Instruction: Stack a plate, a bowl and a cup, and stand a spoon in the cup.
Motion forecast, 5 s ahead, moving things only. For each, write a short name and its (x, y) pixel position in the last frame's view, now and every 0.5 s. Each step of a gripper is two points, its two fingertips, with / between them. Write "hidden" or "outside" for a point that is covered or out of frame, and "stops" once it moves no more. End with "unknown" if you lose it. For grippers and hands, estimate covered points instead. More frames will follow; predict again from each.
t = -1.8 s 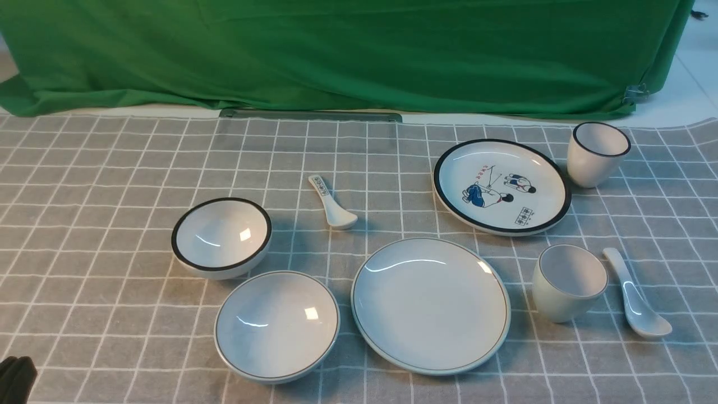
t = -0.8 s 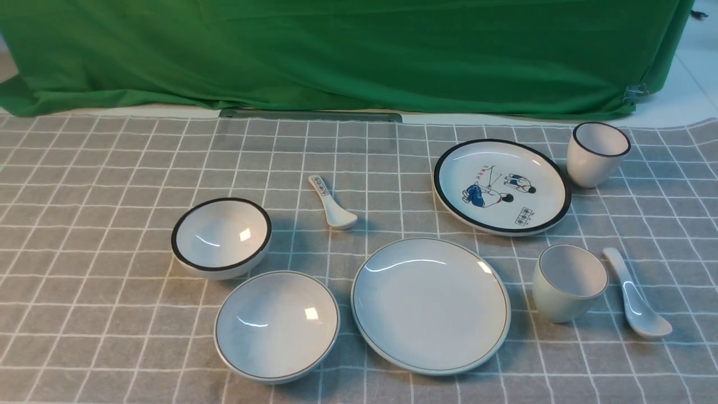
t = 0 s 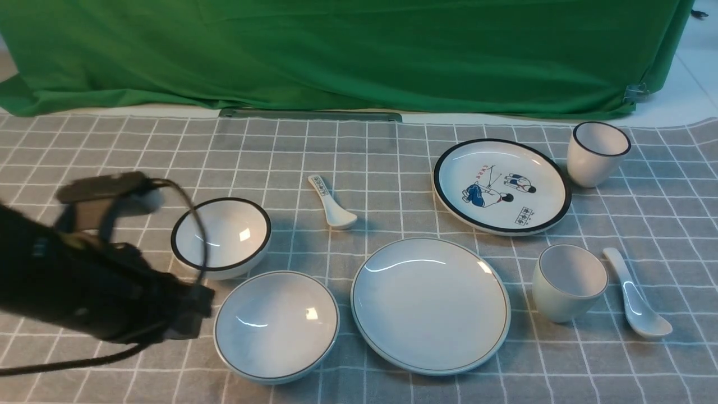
white bowl with thin rim line: (277, 327) (277, 327) (279, 333) (392, 264) (424, 285) (436, 294) stops
white cup with thin rim line: (570, 283) (570, 283) (570, 283) (570, 283) (570, 283) (570, 283) (570, 283) (570, 283) (575, 260) (502, 246) (447, 256)
robot's left gripper: (191, 323)/(191, 323) (206, 308)/(231, 312) (227, 335)/(237, 336) (336, 257)/(338, 257) (393, 279)/(395, 279) (386, 284)/(398, 286) (375, 204)/(384, 206) (296, 280)/(296, 280) (286, 292)/(286, 292) (288, 285)/(289, 285) (286, 295)/(287, 296)
robot's right gripper: outside (679, 340)/(681, 339) (675, 321)/(677, 320) (677, 315)/(679, 314) (701, 310)/(705, 309) (701, 310)/(706, 309) (695, 280)/(698, 280) (598, 265)/(642, 261) (579, 282)/(586, 282) (522, 210)/(529, 209) (452, 263)/(459, 260)

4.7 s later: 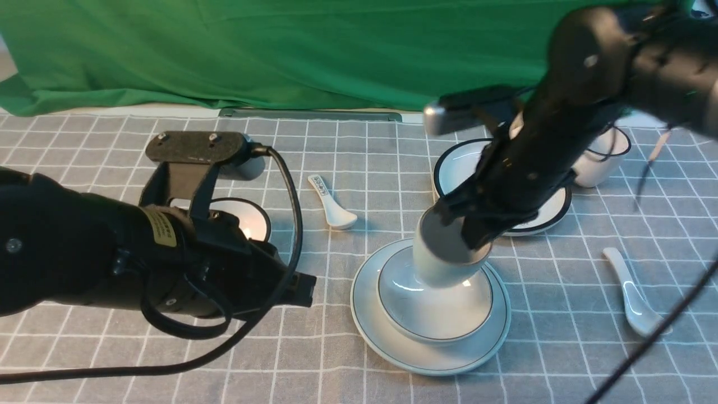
white cup with thin rim line: (451, 247) (445, 263) (439, 278) stops
plain white ceramic spoon: (636, 295) (636, 295) (636, 295) (618, 246) (599, 197) (555, 161) (437, 185) (434, 224) (430, 245) stops
robot's left gripper: (289, 284)/(289, 285) (286, 296)/(286, 296) (287, 294)/(287, 294) (287, 290)/(288, 290) (286, 289)/(286, 290) (288, 282)/(288, 283) (287, 282)/(288, 283) (283, 281)/(283, 281) (282, 281)/(283, 281) (276, 291)/(277, 291) (217, 340)/(217, 340)
robot's right gripper: (464, 238)/(471, 235) (446, 264)/(463, 257) (536, 211)/(554, 203) (619, 257)/(667, 254) (596, 271)/(609, 270) (504, 82)/(520, 79) (420, 144)/(435, 139) (411, 195)/(425, 189) (407, 204)/(435, 190) (577, 189)/(579, 188) outside

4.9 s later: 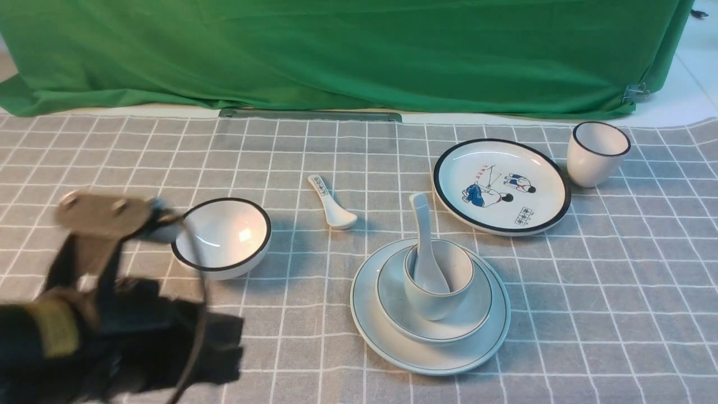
robot's left gripper: (234, 328)/(235, 328) (160, 335)/(161, 335) (156, 327)/(157, 327) (74, 322)/(75, 322) (34, 369)/(35, 369) stops

